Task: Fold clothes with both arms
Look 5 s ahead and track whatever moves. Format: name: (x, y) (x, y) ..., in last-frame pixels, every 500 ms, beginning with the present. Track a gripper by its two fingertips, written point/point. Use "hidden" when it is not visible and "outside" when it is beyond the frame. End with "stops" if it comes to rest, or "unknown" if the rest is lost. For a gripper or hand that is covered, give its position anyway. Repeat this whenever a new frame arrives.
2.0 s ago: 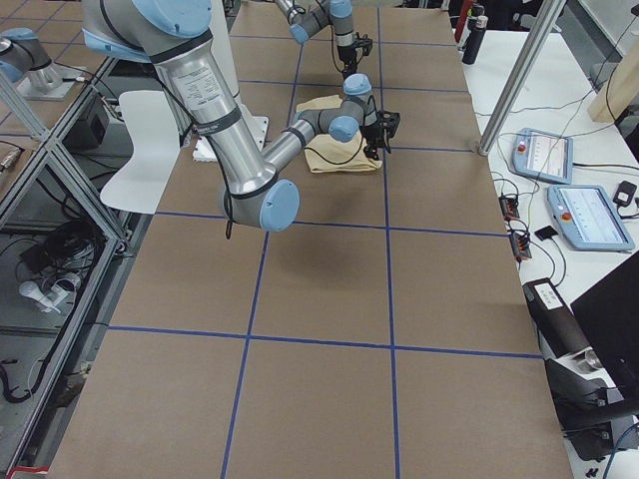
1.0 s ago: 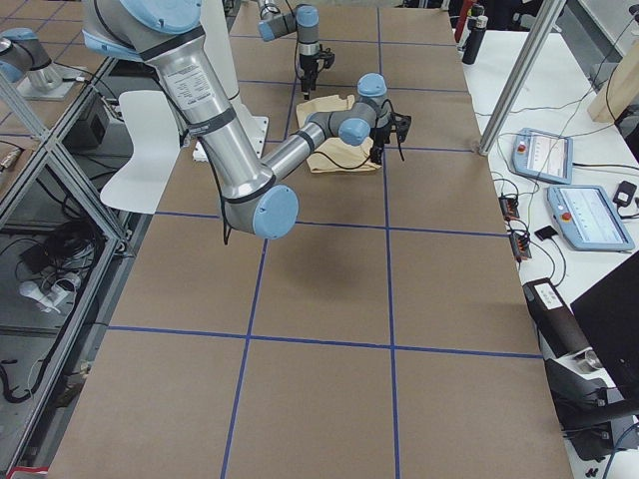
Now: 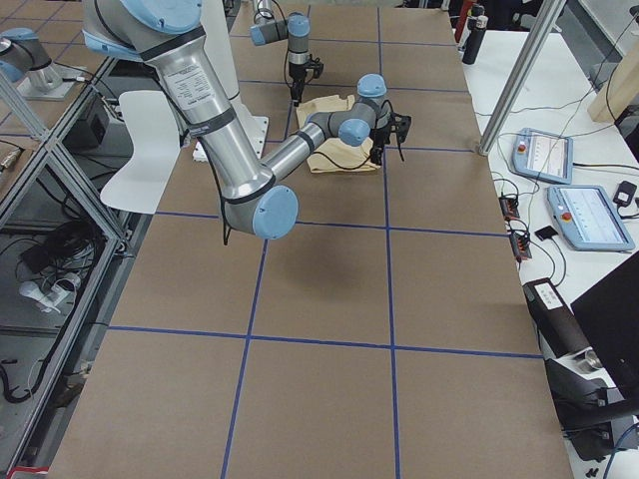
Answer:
pale yellow garment: (337, 135) (337, 135) (337, 135) (338, 135) (343, 132) (354, 126) (370, 120) (386, 115) stops
robot's left gripper: (299, 103)/(296, 107) (299, 104)/(296, 108) (299, 106)/(297, 109) (299, 107)/(299, 107) (312, 101)/(312, 101) (353, 88)/(353, 88) (411, 87)/(411, 87) (432, 74)/(430, 78) (428, 62)/(417, 73) stops
robot's right gripper: (386, 145)/(379, 164) (387, 144)/(379, 164) (387, 144)/(379, 164) (387, 144)/(379, 164) (387, 144)/(379, 164) (387, 144)/(379, 163) (387, 143)/(379, 163) (386, 142)/(379, 162) (388, 126)/(380, 144) (381, 117)/(374, 131) (371, 128)/(369, 132)

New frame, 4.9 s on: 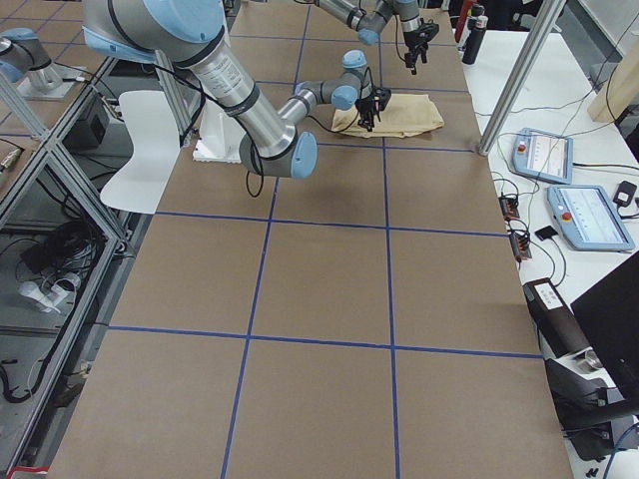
pale yellow garment: (386, 115) (386, 115) (386, 115) (386, 115) (386, 115) (386, 116) (377, 124) (367, 133) stops
robot's right gripper: (372, 127)/(370, 131) (367, 131)/(365, 135) (366, 132)/(364, 136) (366, 132)/(363, 137) (365, 135)/(363, 139) (364, 135)/(364, 135) (357, 147)/(357, 147) (339, 152)/(339, 153) (342, 150)/(339, 157) (353, 131)/(347, 146) (355, 134)/(351, 145)

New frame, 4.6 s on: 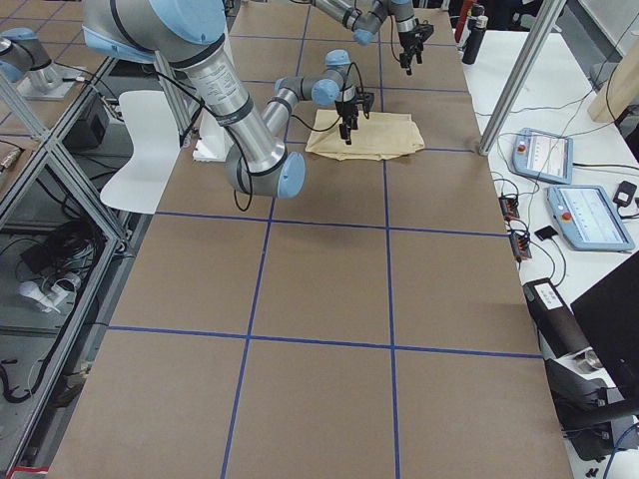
robot's left gripper: (419, 65)/(409, 76) (419, 65)/(409, 76) (419, 65)/(409, 76) (419, 65)/(409, 75) (419, 65)/(409, 75) (419, 64)/(409, 75) (419, 64)/(409, 74) (418, 63)/(408, 74) (397, 67)/(389, 74) (354, 89)/(350, 94) (331, 107)/(329, 112)
robot's right gripper: (355, 131)/(349, 144) (354, 136)/(351, 147) (353, 141)/(351, 151) (352, 144)/(351, 153) (352, 146)/(351, 155) (352, 150)/(353, 158) (346, 168)/(348, 178) (347, 162)/(349, 173) (351, 145)/(349, 162) (351, 150)/(348, 169) (351, 151)/(348, 170)

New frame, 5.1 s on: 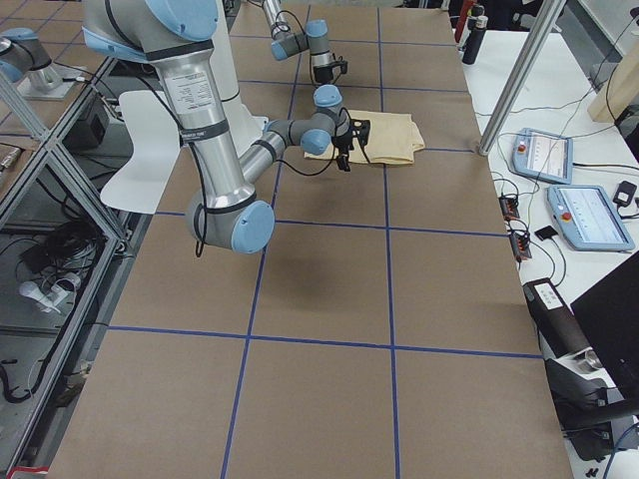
robot's left gripper: (330, 108)/(329, 113) (326, 111)/(325, 116) (323, 107)/(323, 113) (321, 109)/(320, 115) (318, 111)/(317, 116) stops
robot's right gripper: (351, 151)/(348, 170) (351, 151)/(347, 170) (351, 151)/(347, 170) (351, 151)/(347, 170) (351, 151)/(347, 170) (351, 151)/(347, 170) (351, 151)/(347, 170) (350, 151)/(346, 170) (350, 150)/(346, 169) (348, 149)/(343, 168) (341, 138)/(329, 154)

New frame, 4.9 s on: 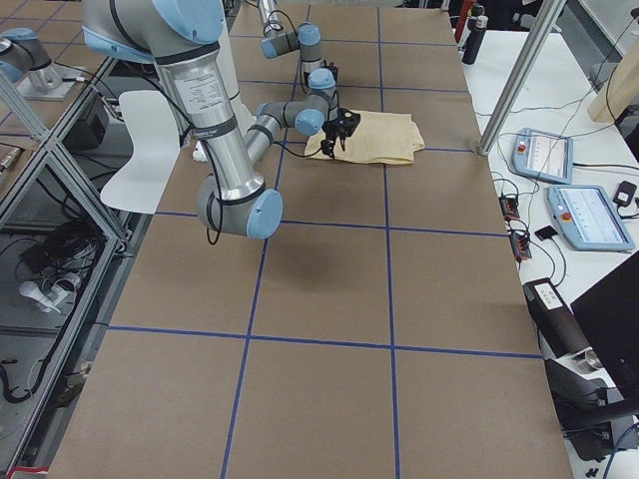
pale yellow garment: (363, 138) (363, 138) (363, 138) (363, 138) (364, 137) (364, 136) (364, 136) (363, 136) (362, 136) (355, 137) (332, 142)
robot's left gripper: (318, 114)/(318, 114) (317, 114)/(317, 114) (317, 114)/(317, 114) (317, 114)/(317, 114) (317, 114)/(317, 114) (317, 114)/(317, 114) (317, 114)/(317, 114) (317, 114)/(317, 114) (315, 112)/(315, 112) (301, 100)/(301, 100) (283, 87)/(283, 87)
robot's right gripper: (343, 141)/(332, 157) (335, 133)/(321, 146) (328, 138)/(315, 149) (325, 141)/(313, 150) (325, 143)/(314, 152) (325, 144)/(315, 151) (322, 144)/(319, 146) (322, 142)/(321, 143) (326, 135)/(325, 136) (310, 122)/(309, 122) (294, 112)/(293, 113)

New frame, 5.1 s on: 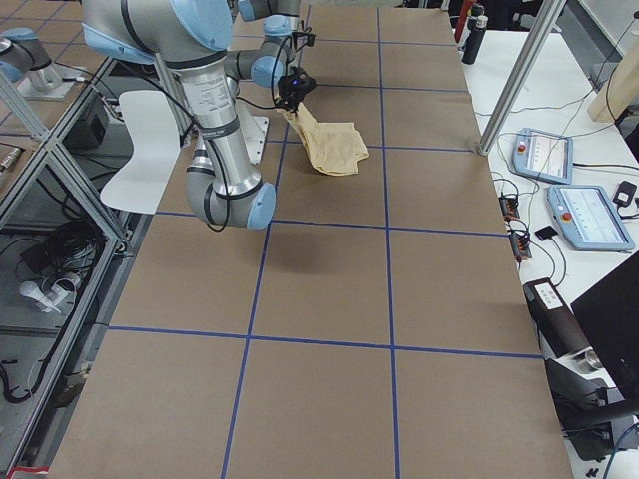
pale yellow garment: (329, 143) (333, 145) (337, 147) (339, 148) (342, 148) stops
robot's left gripper: (285, 88)/(285, 88) (319, 98)/(319, 99) (345, 108)/(345, 108) (351, 111)/(351, 113) (366, 90)/(360, 99) (370, 85)/(363, 95) stops
robot's right gripper: (295, 114)/(295, 114) (331, 133)/(330, 134) (348, 137)/(348, 137) (365, 142)/(363, 145) (373, 128)/(363, 144) (347, 129)/(340, 145) (346, 136)/(344, 150) (374, 140)/(374, 154) (400, 131)/(401, 146) (384, 127)/(384, 142) (362, 139)/(362, 152)

